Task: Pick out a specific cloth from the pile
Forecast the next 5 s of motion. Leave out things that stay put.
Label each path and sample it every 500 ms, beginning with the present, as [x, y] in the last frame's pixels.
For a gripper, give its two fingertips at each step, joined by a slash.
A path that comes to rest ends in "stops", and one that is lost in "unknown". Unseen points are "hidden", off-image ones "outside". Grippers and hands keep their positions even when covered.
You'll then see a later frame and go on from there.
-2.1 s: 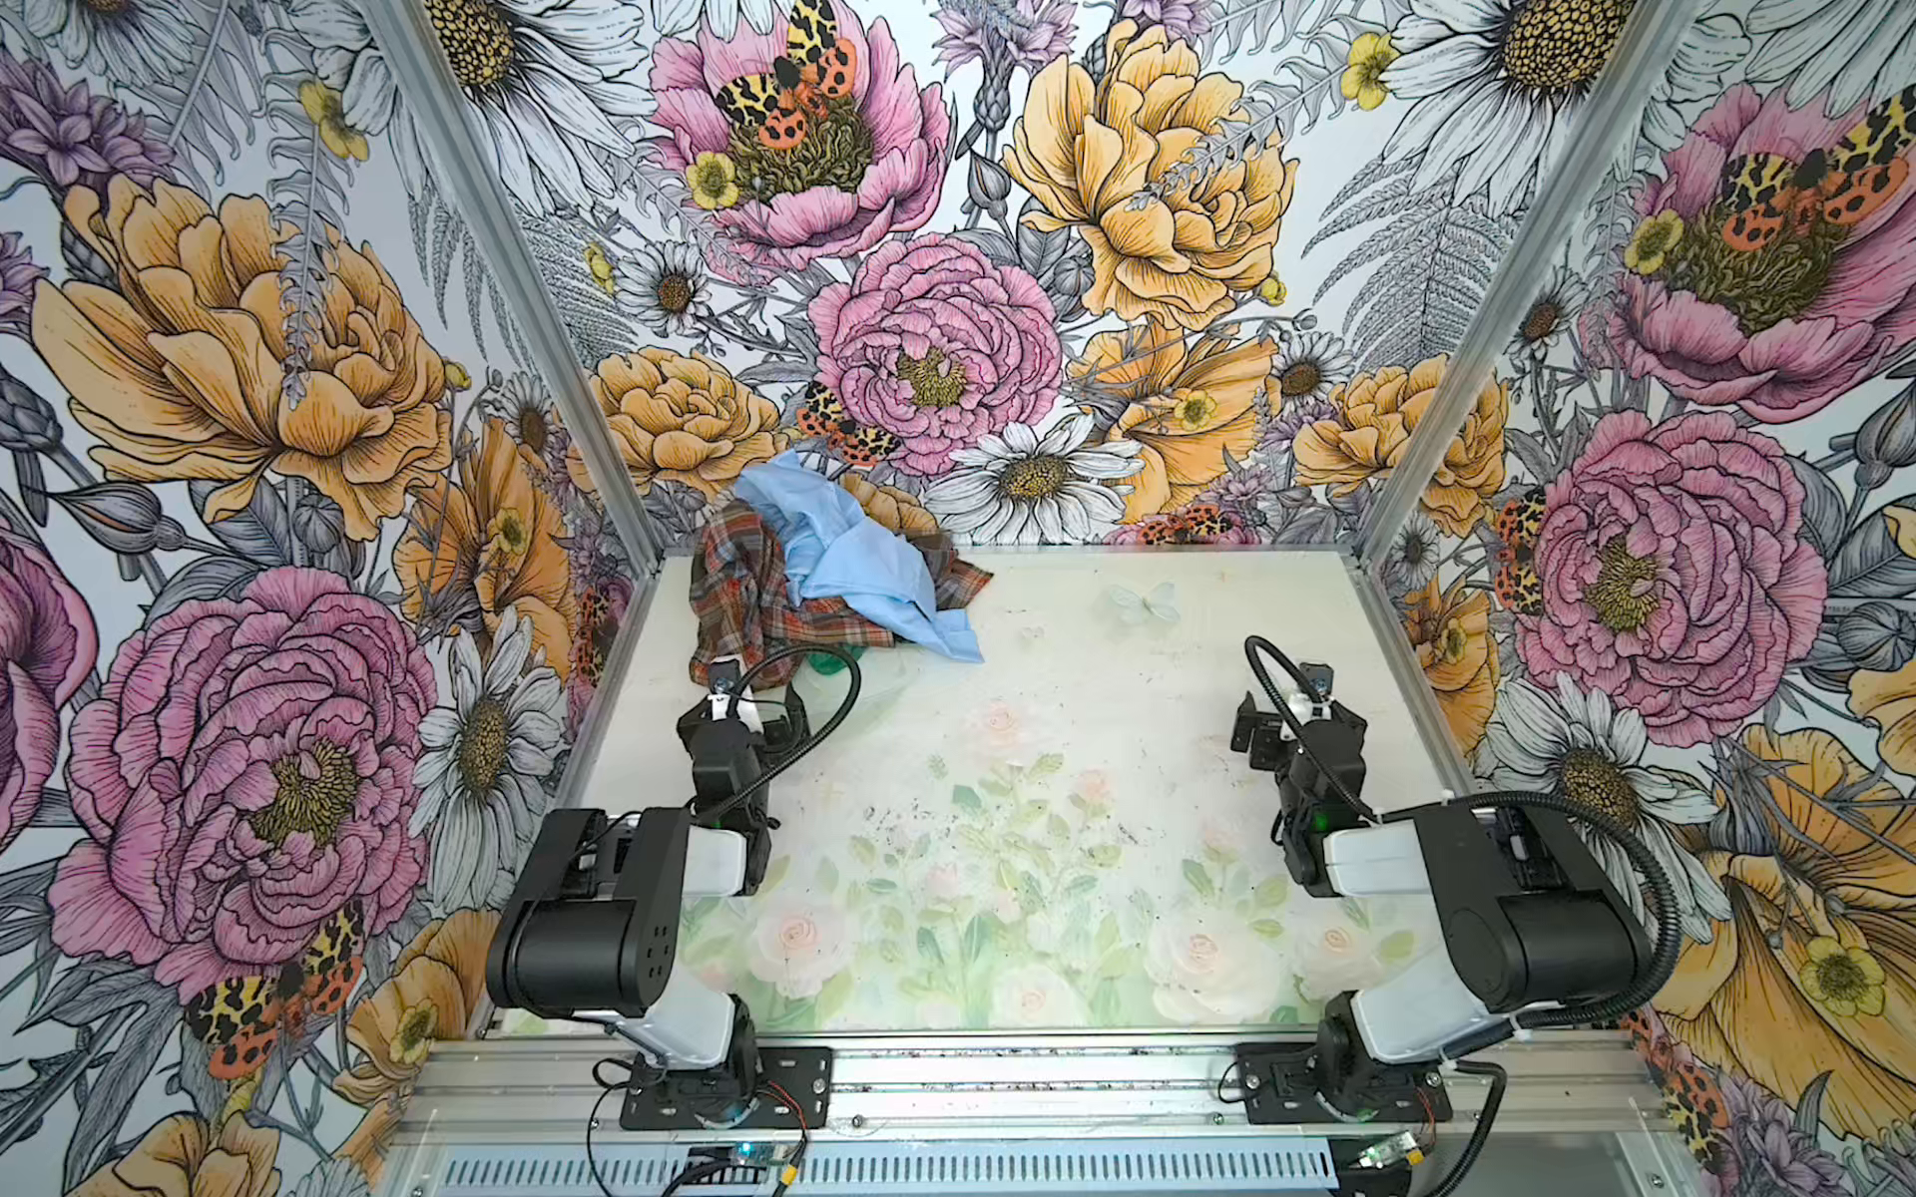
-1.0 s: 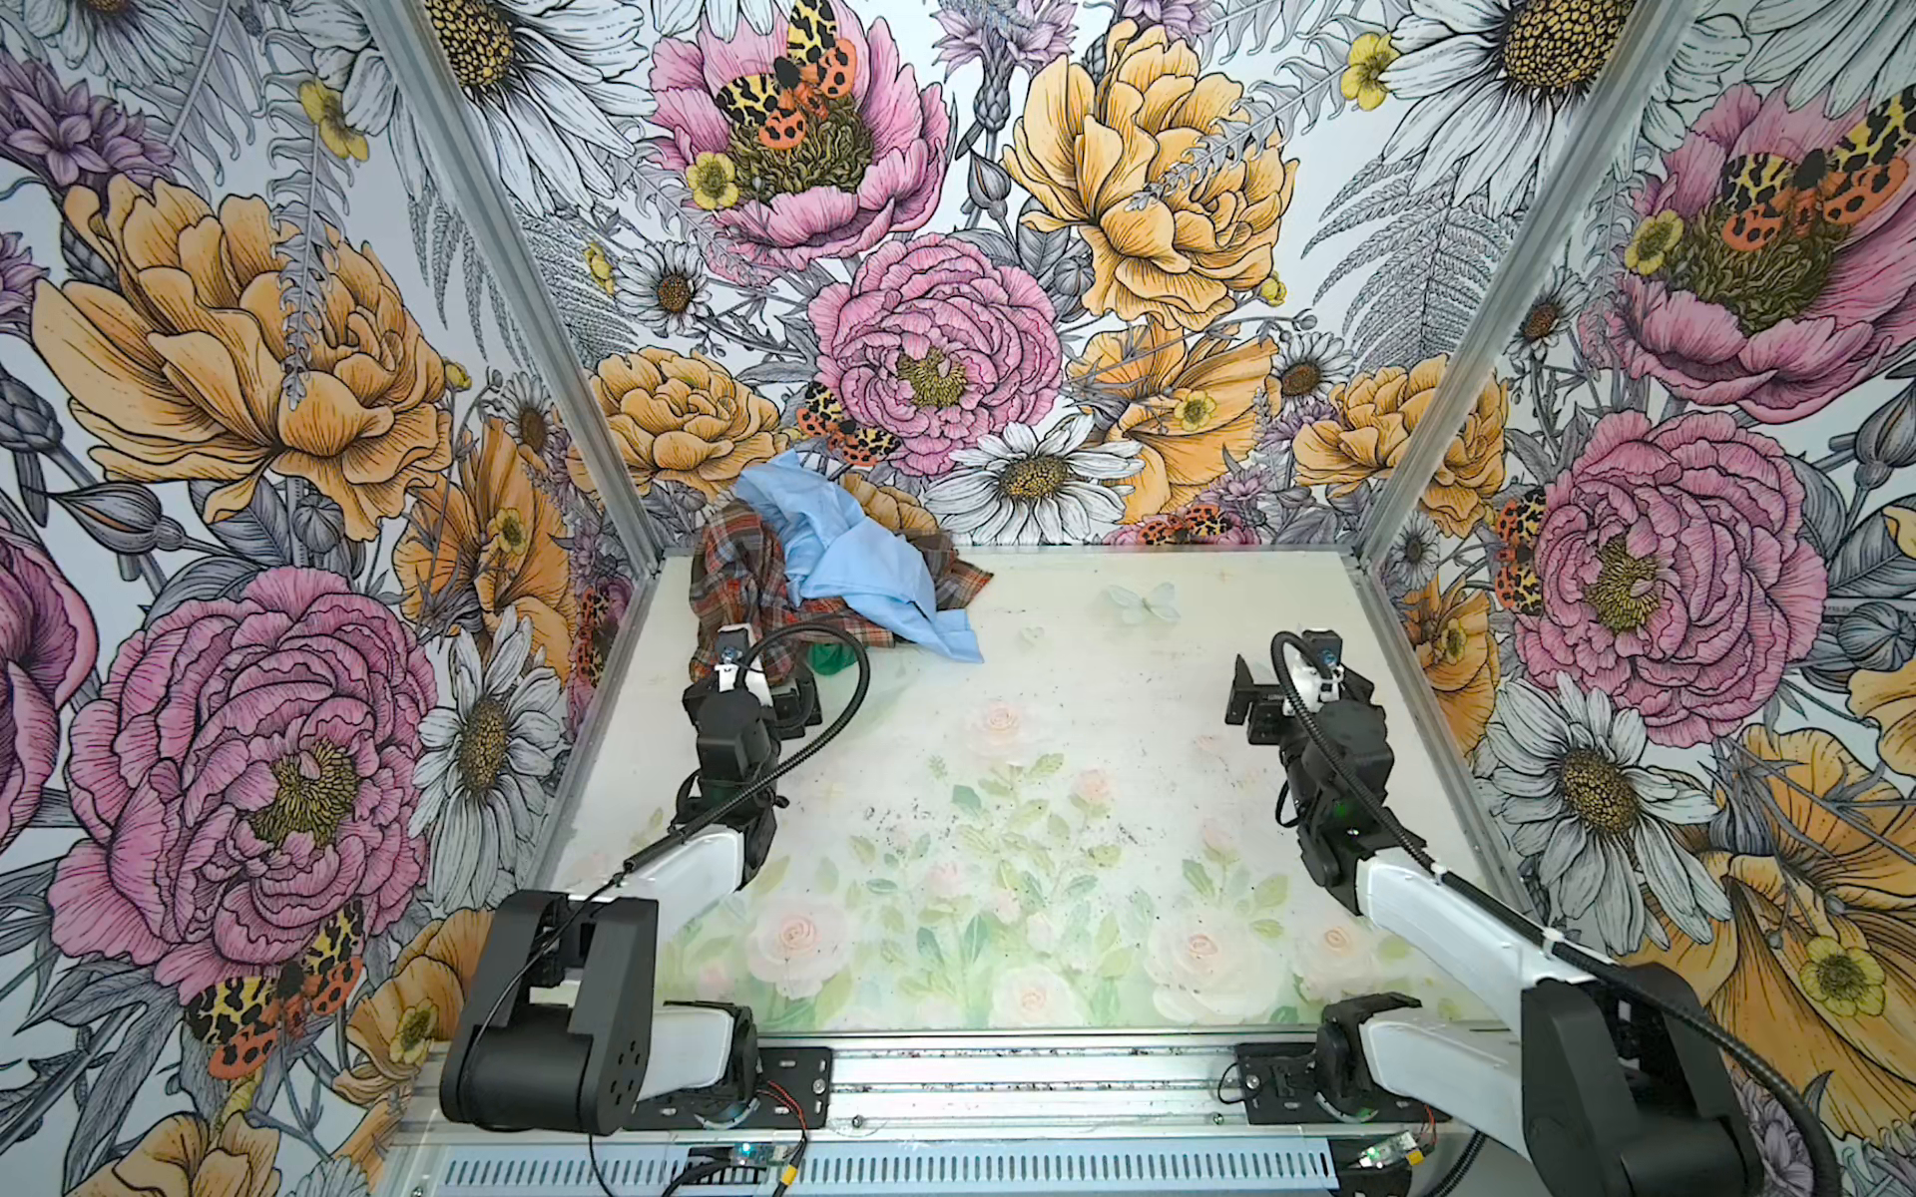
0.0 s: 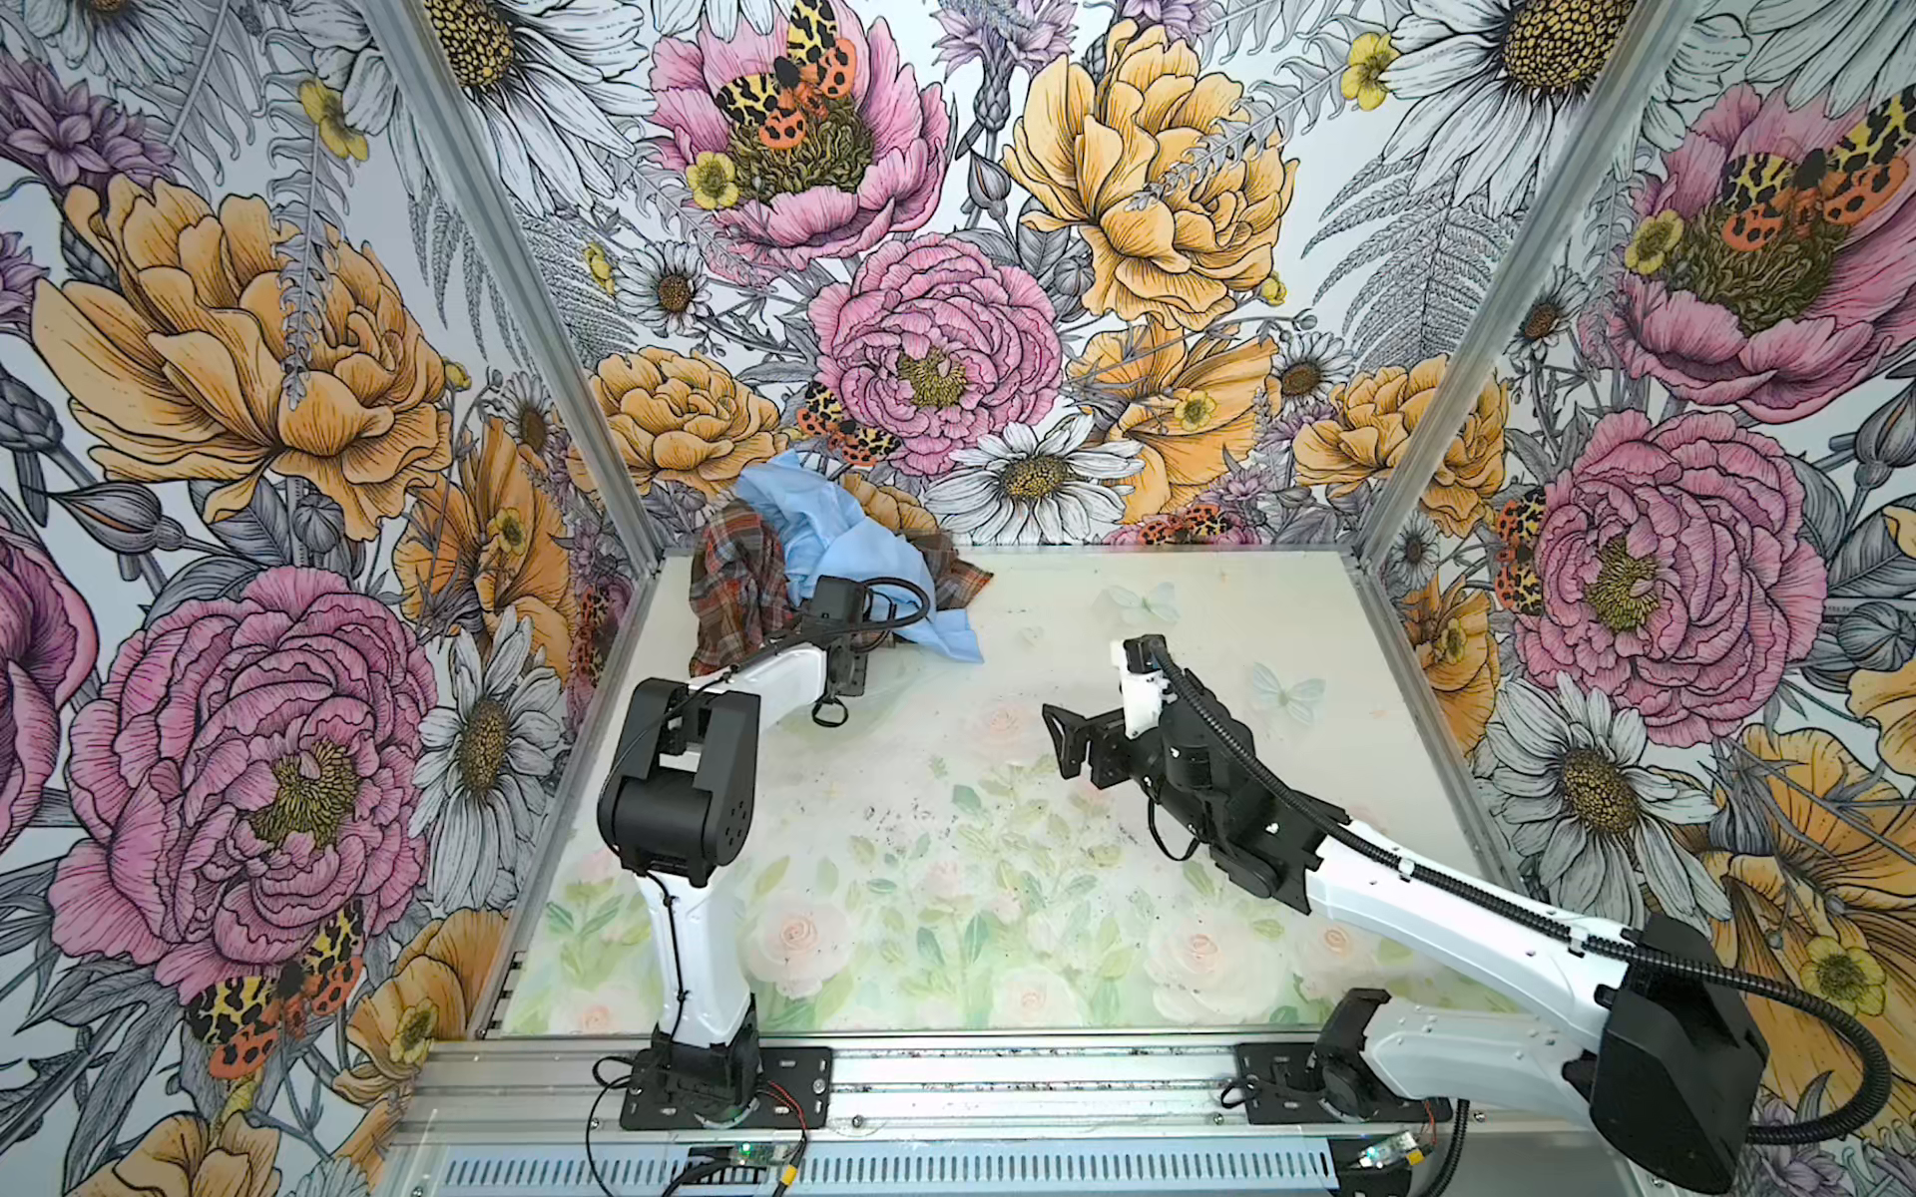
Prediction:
red-brown plaid cloth: [784, 587] [784, 587] [784, 587] [784, 587] [784, 587] [784, 587] [784, 587] [784, 587] [784, 587] [777, 593] [750, 620]

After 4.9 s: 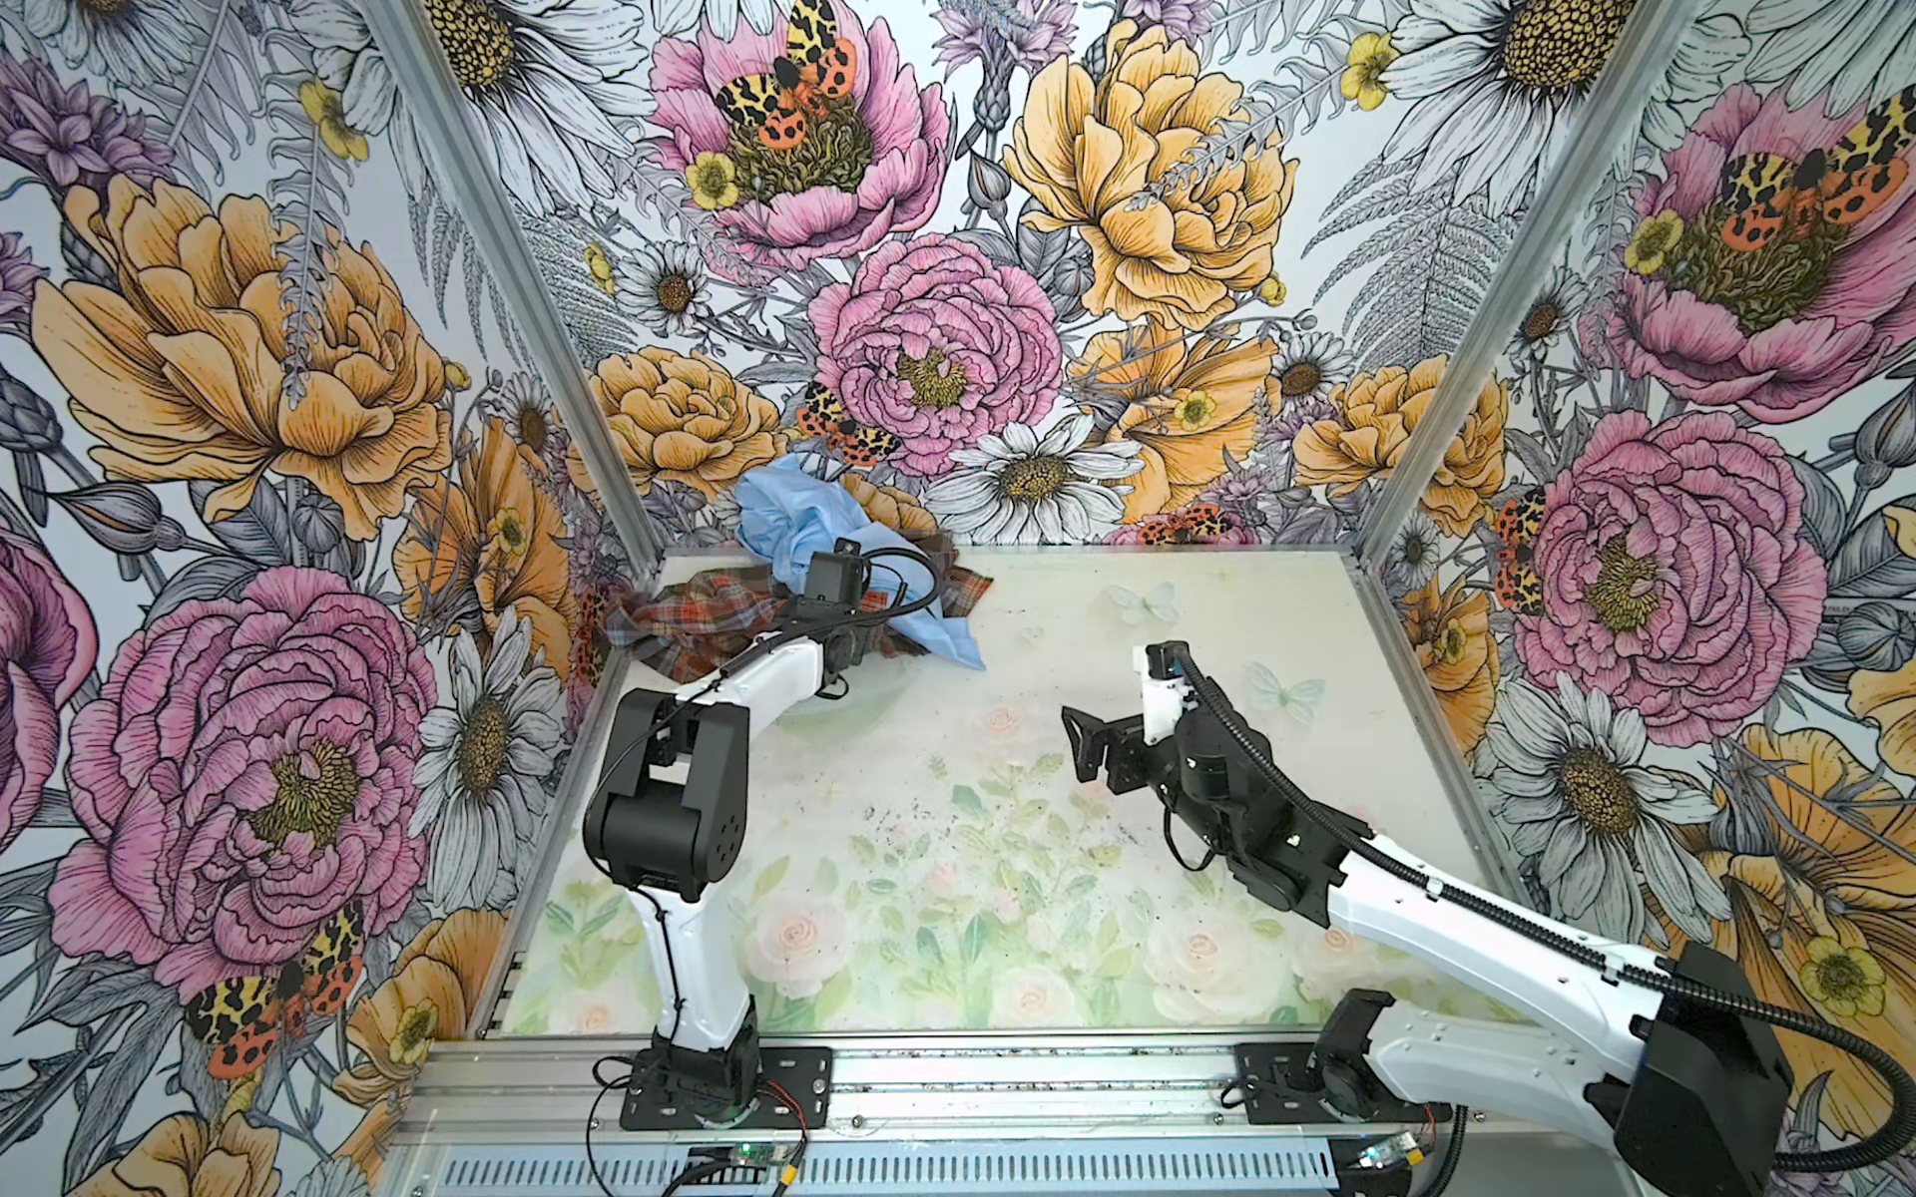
green cloth: hidden hidden hidden hidden hidden hidden hidden [799, 524] [834, 347] [1081, 558] [1171, 638]
red-brown plaid cloth: [748, 619] [754, 622] [754, 625] [754, 625] [754, 625] [754, 625] [753, 616] [750, 580] [754, 603] [756, 630] [759, 623]
left gripper: [823, 604]/[868, 610] [829, 607]/[874, 613] [824, 620]/[869, 626] [830, 620]/[869, 626] [839, 617]/[870, 623] [847, 613]/[871, 619] [838, 581]/[851, 583] [815, 391]/[831, 392] [1006, 166]/[1020, 171] [1132, 291]/[1149, 305] [1183, 506]/[1209, 527]
right gripper: [1063, 706]/[1135, 697] [1069, 709]/[1141, 700] [1066, 709]/[1138, 700] [1073, 709]/[1146, 701] [1081, 709]/[1157, 702] [1090, 709]/[1168, 703] [1089, 704]/[1168, 698] [1090, 688]/[1172, 682] [1144, 668]/[1234, 667] [1251, 681]/[1344, 693] [1279, 691]/[1365, 703]

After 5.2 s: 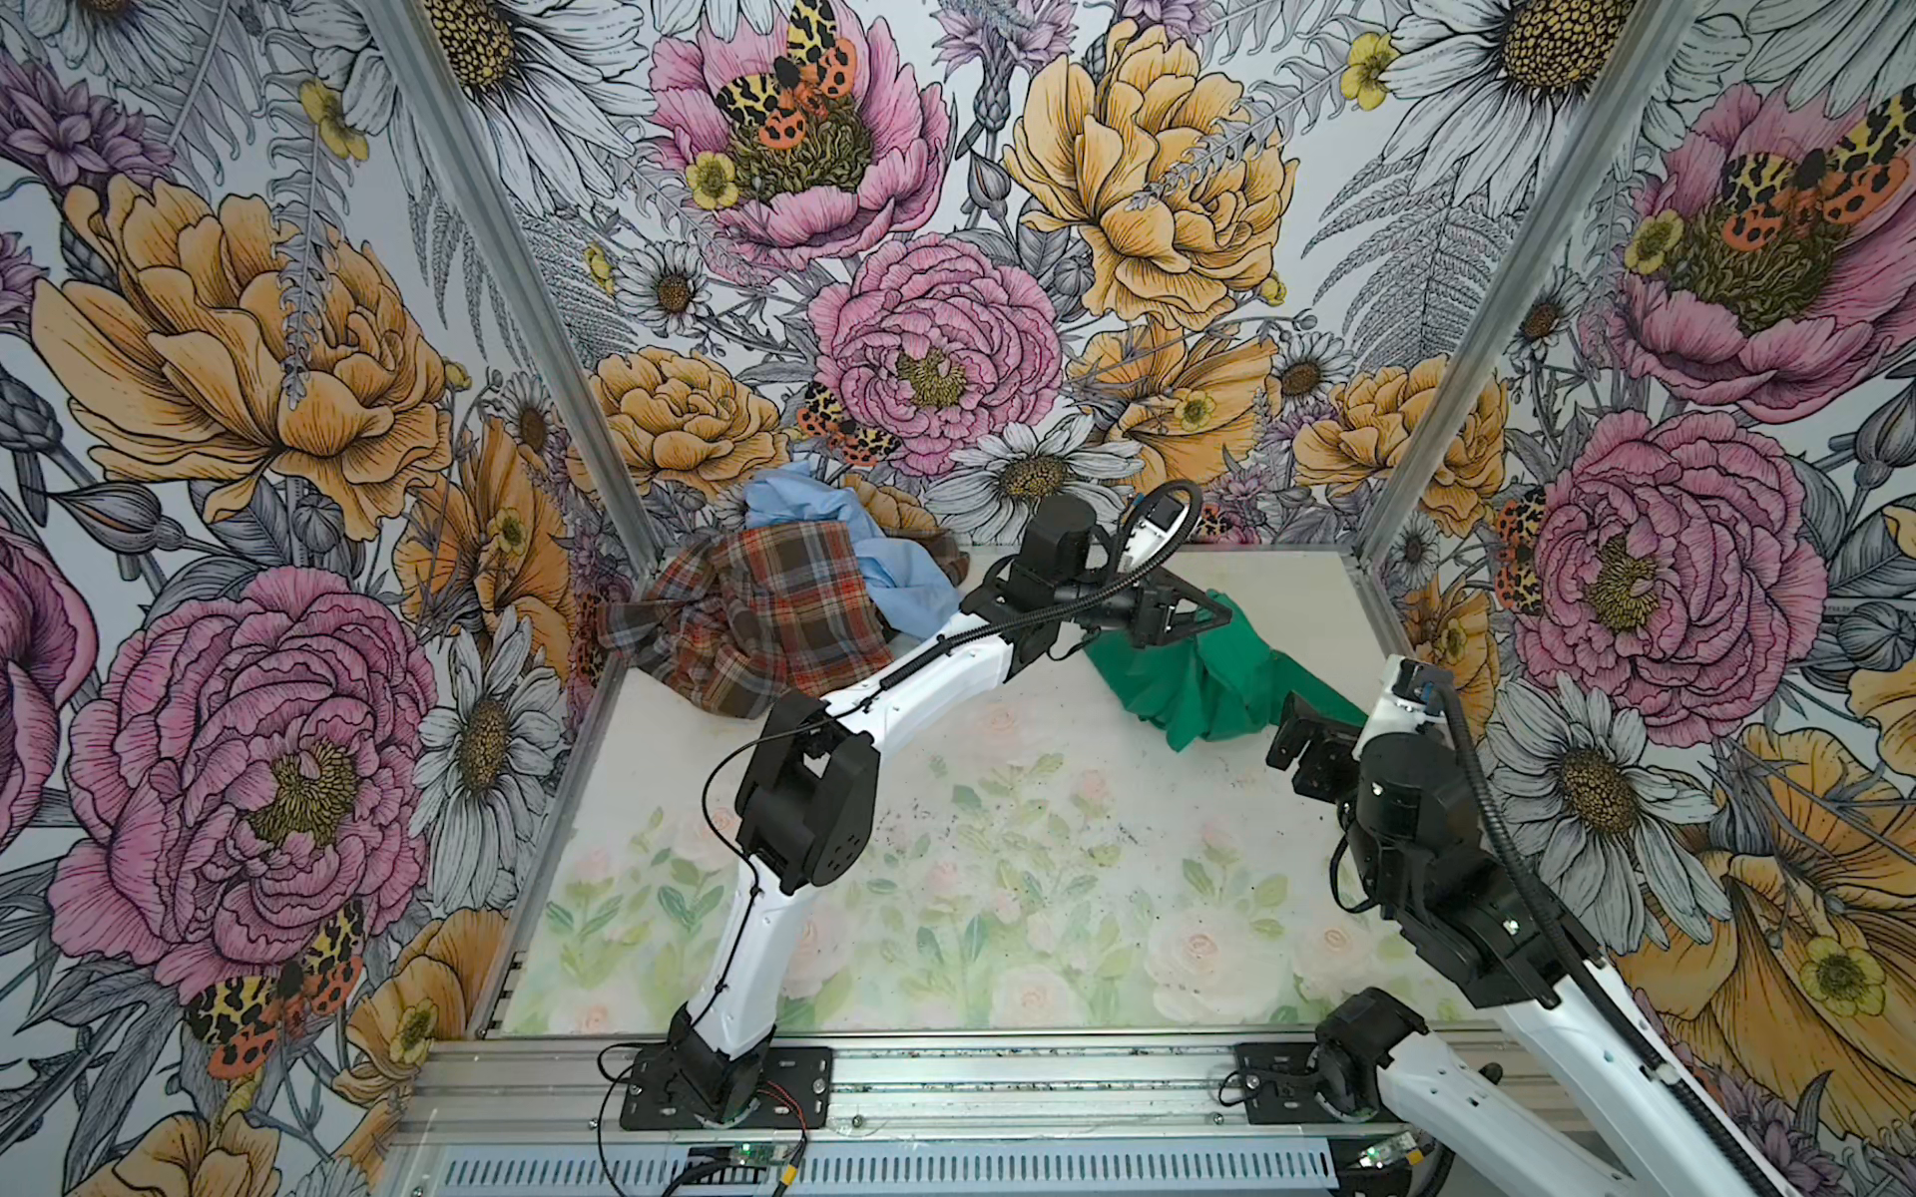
green cloth: [1207, 670] [1192, 687] [1177, 703] [1178, 706] [1254, 666] [1258, 485] [1261, 480] [1269, 527] [1277, 574] [1278, 605] [1281, 618]
left gripper: [1203, 593]/[1234, 616] [1069, 621]/[1099, 641] [934, 650]/[964, 665] [912, 653]/[942, 668] [911, 652]/[941, 665] [920, 655]/[952, 669] [930, 659]/[964, 677] [940, 664]/[975, 685] [950, 669]/[986, 693] [976, 694]/[1017, 716] [982, 700]/[1024, 721]
right gripper: [1290, 694]/[1374, 706] [1217, 690]/[1271, 710] [1143, 686]/[1167, 714] [1138, 692]/[1151, 706] [1205, 625]/[1215, 634] [1262, 471]/[1269, 485] [1277, 466]/[1283, 480] [1283, 502]/[1289, 515] [1289, 537]/[1295, 550] [1288, 573]/[1294, 585] [1280, 581]/[1289, 609]

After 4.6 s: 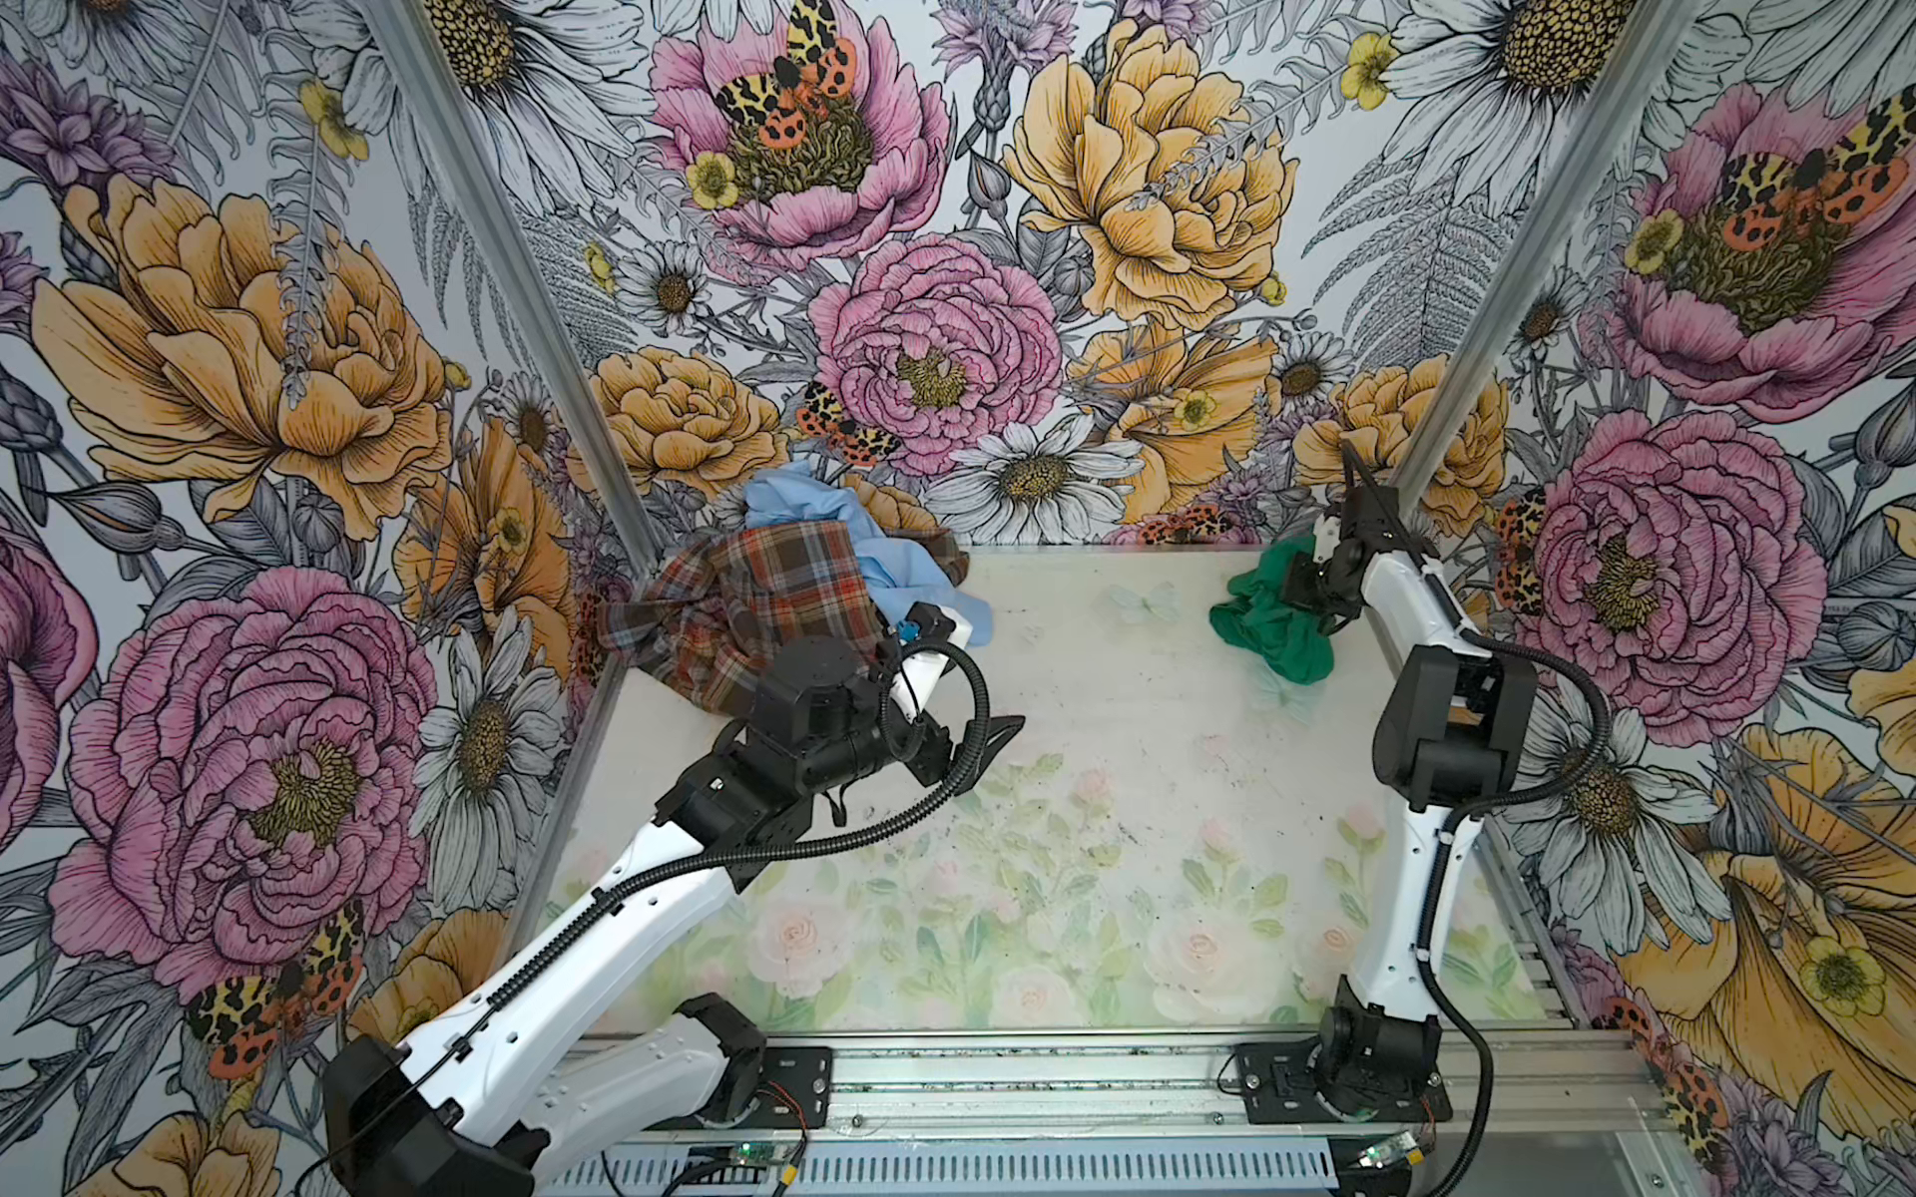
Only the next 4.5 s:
left gripper: [982, 700]/[1024, 721] [982, 700]/[1024, 721] [989, 705]/[1036, 729] [993, 706]/[1041, 730] [874, 670]/[927, 673] [759, 696]/[840, 687] [698, 718]/[796, 707] [703, 710]/[795, 701] stops
right gripper: [1287, 581]/[1293, 593] [1278, 581]/[1287, 613] [1278, 541]/[1285, 574] [1271, 578]/[1294, 592] [1274, 666]/[1327, 668] [1275, 704]/[1342, 706] [1266, 713]/[1340, 715] [1252, 704]/[1330, 705] stops

